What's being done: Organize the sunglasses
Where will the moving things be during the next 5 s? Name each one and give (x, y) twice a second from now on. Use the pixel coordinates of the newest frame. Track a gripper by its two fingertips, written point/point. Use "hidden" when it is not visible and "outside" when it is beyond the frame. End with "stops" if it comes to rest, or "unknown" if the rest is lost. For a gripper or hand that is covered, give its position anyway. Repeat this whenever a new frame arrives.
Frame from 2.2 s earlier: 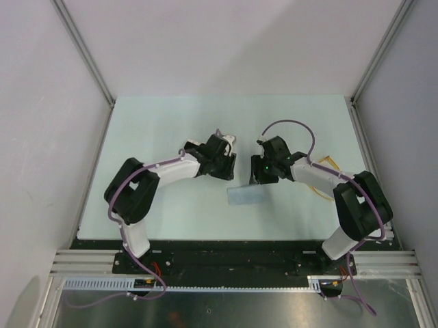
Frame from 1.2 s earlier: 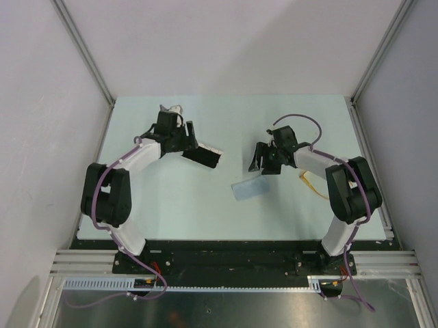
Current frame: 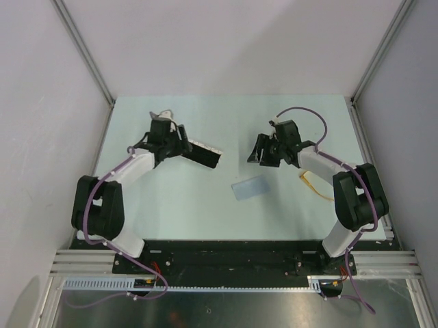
white glasses case with black lining: (203, 154) (203, 154) (203, 165) (201, 173) (201, 180) (199, 181) (196, 176) (196, 174) (196, 175) stops
robot's left gripper: (177, 150)/(191, 147) (178, 159)/(188, 154) (184, 159)/(184, 159) (179, 175)/(179, 175) (181, 187)/(182, 184) (176, 177)/(184, 164) (167, 174)/(175, 165) (168, 176)/(175, 170) (173, 184)/(175, 183) (174, 192)/(181, 185) (175, 176)/(189, 166)
robot's right gripper: (248, 160)/(259, 163) (248, 162)/(259, 165) (248, 162)/(260, 165) (249, 163)/(260, 165) (230, 177)/(241, 176) (222, 194)/(225, 193) (218, 186)/(220, 185) (218, 172)/(220, 171) (218, 171)/(221, 171) (225, 168)/(228, 167) (244, 153)/(256, 152)

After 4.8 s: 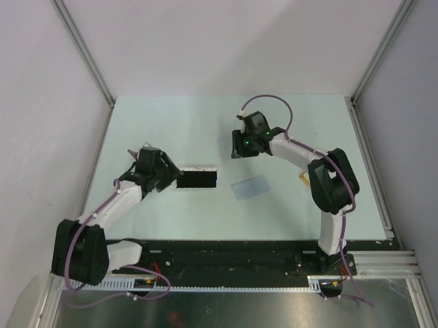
robot's left gripper: (170, 182)/(182, 173) (204, 170)/(224, 164) (229, 188)/(245, 184) (233, 193)/(245, 187) (237, 193)/(246, 188) (237, 192)/(244, 189) stops
robot's right gripper: (233, 156)/(242, 155) (263, 161)/(275, 162) (270, 171)/(282, 173) (270, 177)/(281, 179) (268, 179)/(278, 180) (266, 181)/(276, 182) (263, 184)/(269, 184) (262, 183)/(268, 183) (264, 181)/(272, 181) (261, 181)/(268, 181) (261, 181)/(265, 181)

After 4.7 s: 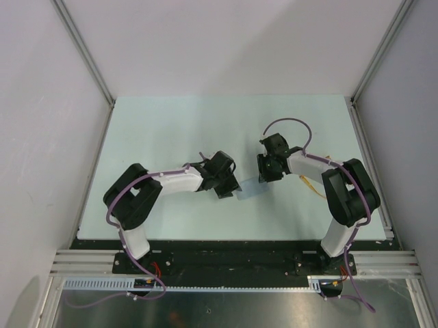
light blue cleaning cloth: (252, 188) (251, 188) (252, 187) (252, 188) (251, 189) (238, 184) (224, 178) (208, 177) (196, 177) stops
robot's left gripper: (232, 194)/(240, 189) (234, 193)/(243, 188) (237, 192)/(241, 190) (239, 192)/(240, 191) (237, 191)/(237, 191) (227, 184)/(227, 184) (211, 174)/(211, 174) (195, 176)/(195, 176) (182, 174)/(182, 174) stops
robot's right gripper: (260, 181)/(266, 181) (261, 181)/(264, 181) (261, 181)/(263, 181) (262, 182)/(262, 182) (261, 183)/(261, 183) (250, 174)/(250, 174) (238, 172)/(238, 172) (221, 172)/(221, 172) (206, 172)/(206, 172) stops

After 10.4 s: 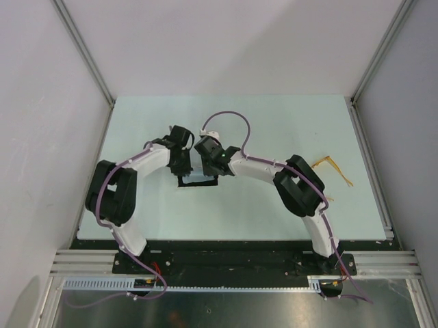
robot's left gripper: (186, 175)/(188, 174) (185, 176)/(187, 176) (185, 177)/(188, 177) (185, 175)/(188, 175) (186, 173)/(189, 173) (186, 175)/(189, 175) (186, 177)/(189, 177) (185, 172)/(189, 171) (184, 167)/(187, 166) (184, 158)/(188, 157) (182, 168)/(186, 167)

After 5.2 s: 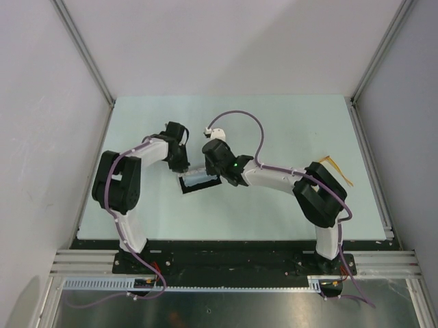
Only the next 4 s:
white glasses case with black lining: (199, 179) (209, 189) (214, 191) stops
light blue cleaning cloth: (199, 178) (208, 189) (213, 190) stops
robot's left gripper: (184, 172)/(187, 171) (194, 191)/(196, 190) (199, 195)/(201, 195) stops
robot's right gripper: (209, 165)/(209, 165) (216, 173)/(216, 173) (217, 178)/(217, 178) (215, 179)/(215, 179) (214, 180)/(214, 180) (214, 182)/(214, 182) (213, 182)/(213, 182) (215, 178)/(215, 178) (216, 176)/(216, 176)

